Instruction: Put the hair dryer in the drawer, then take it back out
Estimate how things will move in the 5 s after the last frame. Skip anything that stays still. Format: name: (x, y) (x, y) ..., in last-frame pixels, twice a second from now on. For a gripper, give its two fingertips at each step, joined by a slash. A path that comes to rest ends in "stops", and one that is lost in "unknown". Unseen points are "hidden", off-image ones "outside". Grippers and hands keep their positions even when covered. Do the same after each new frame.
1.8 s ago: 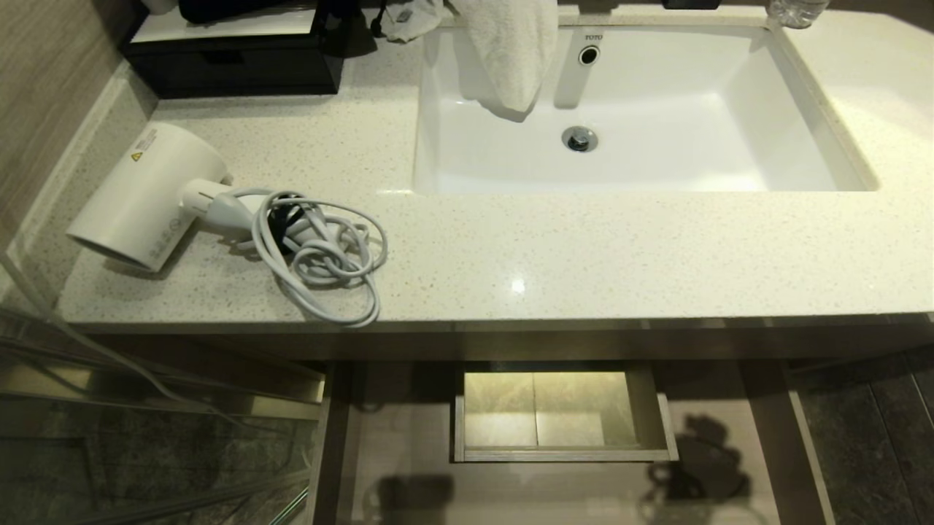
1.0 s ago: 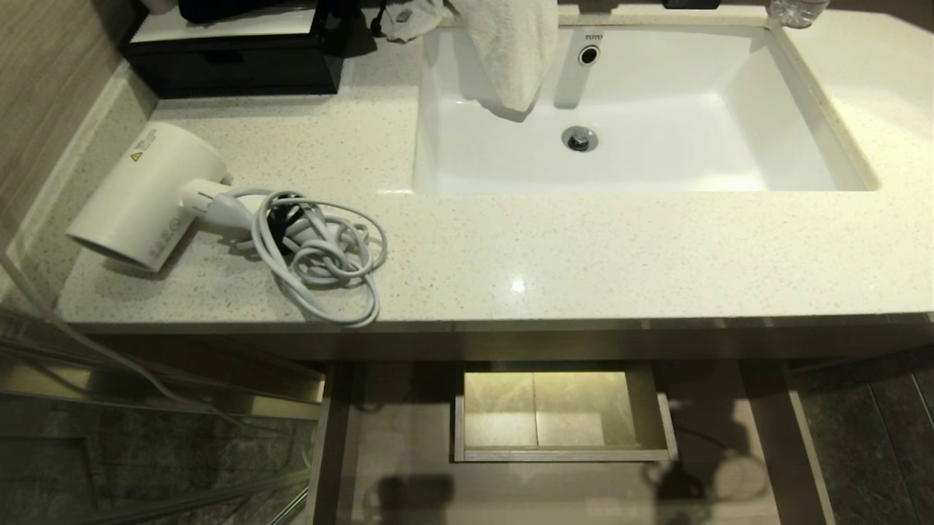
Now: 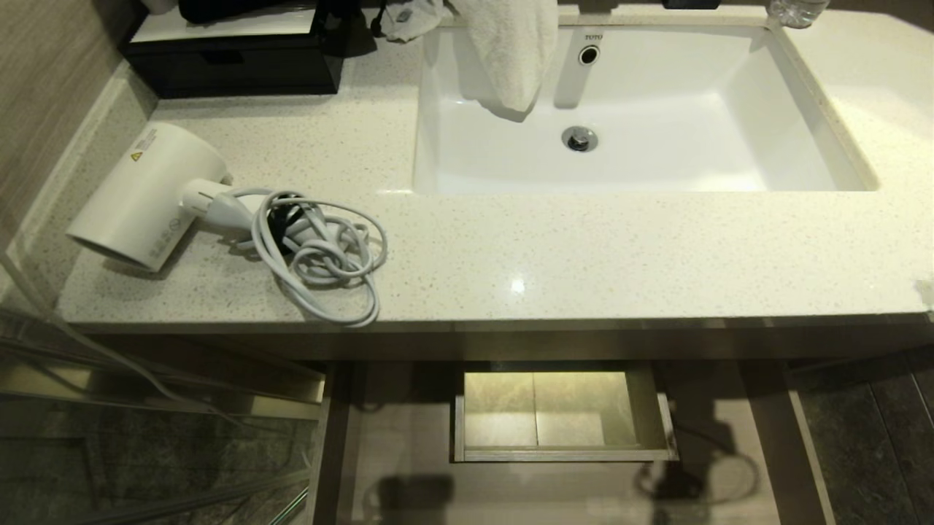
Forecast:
white hair dryer with cord: (207, 219) (207, 219) (207, 219) (207, 219) (207, 219) (207, 219) (207, 219) (207, 219) (207, 219) (329, 203) (450, 188)

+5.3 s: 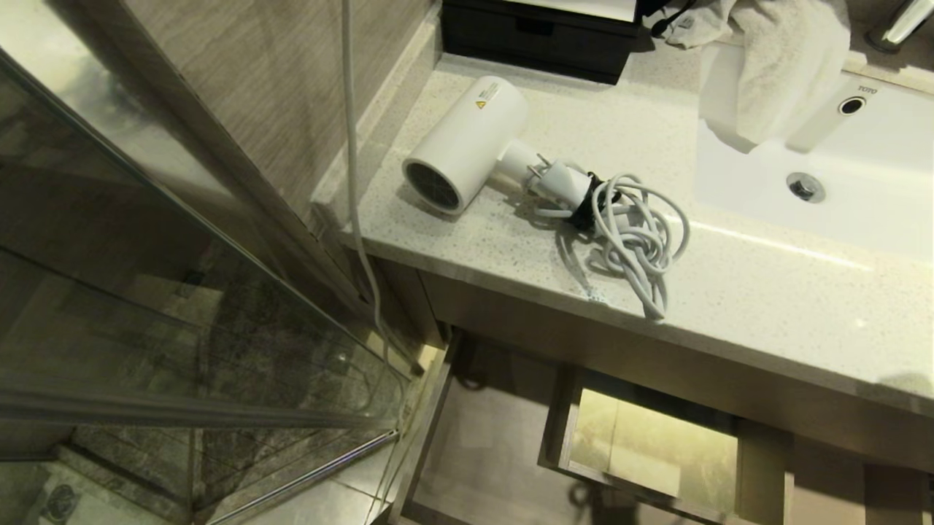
white hair dryer with cord: (531, 178) (548, 179) (564, 181) (815, 203) (838, 207) (842, 210) (845, 213) (848, 218) stops

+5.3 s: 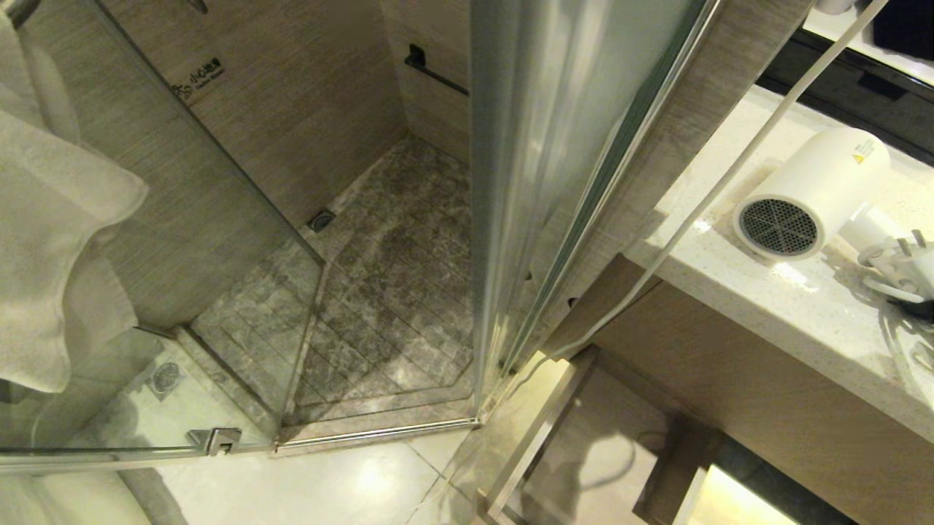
robot's right gripper: outside outside outside outside outside outside outside (851, 250)/outside (800, 253)/(897, 200) (815, 251)/(877, 216) (835, 242)/(874, 221)

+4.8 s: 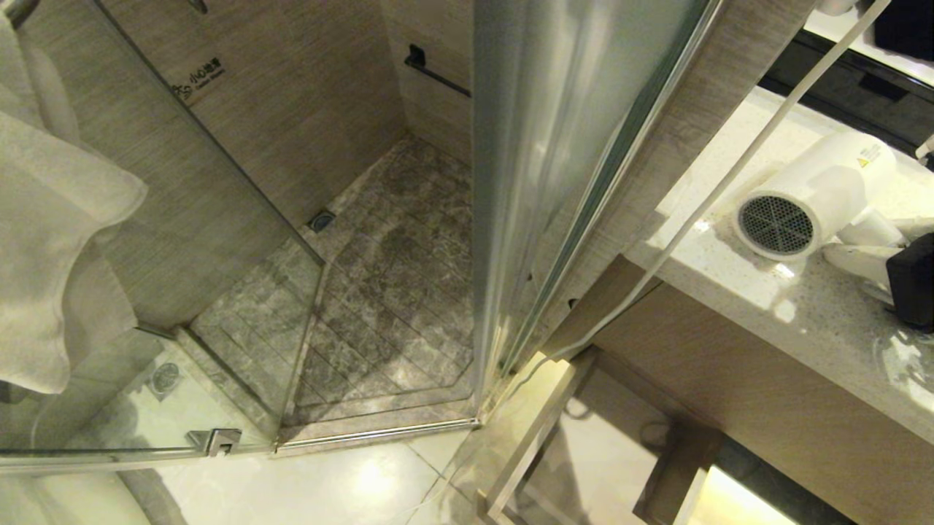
white hair dryer with cord: (855, 223) (885, 225) (915, 226) (919, 221) (922, 217) (923, 213) (909, 221) (901, 228) (903, 231) (906, 235) (907, 238)
robot's right gripper: (829, 243)/(867, 222) (863, 241)/(905, 218) (913, 249)/outside outside outside outside outside outside outside outside outside

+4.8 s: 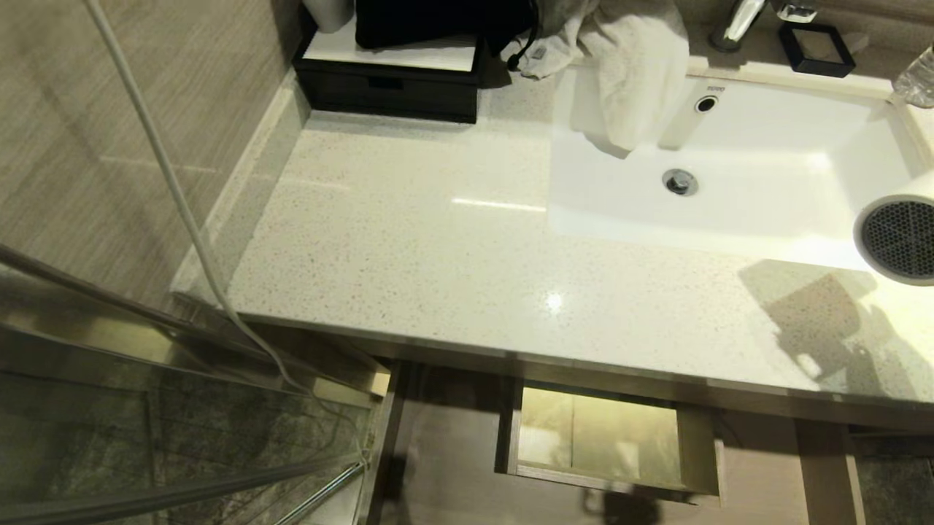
white hair dryer with cord: (908, 238) (907, 237) (906, 237) (905, 236) (907, 239) (908, 247) (905, 261) (909, 265) (911, 267) (913, 265) (921, 262)

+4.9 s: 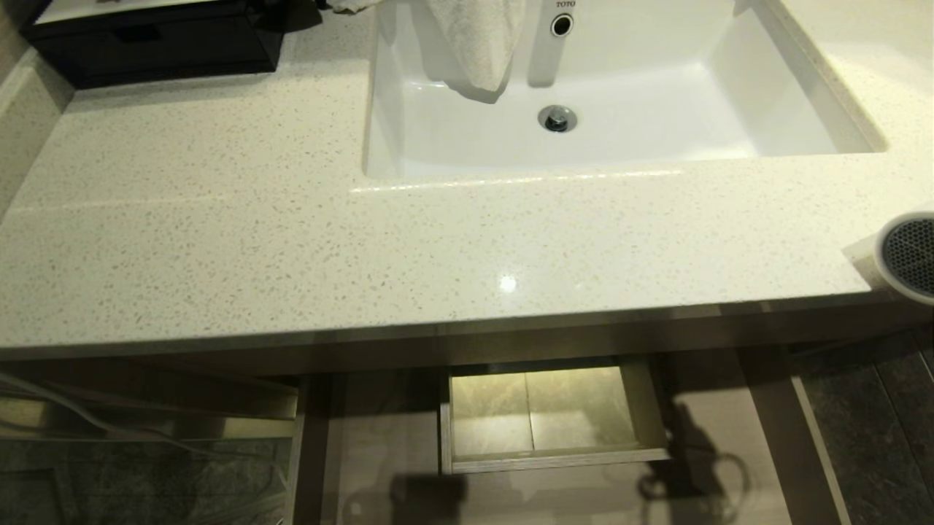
white hair dryer with cord: (918, 257) (928, 277) hidden hidden hidden hidden (927, 335) (926, 339) (924, 341) (918, 324) (909, 293)

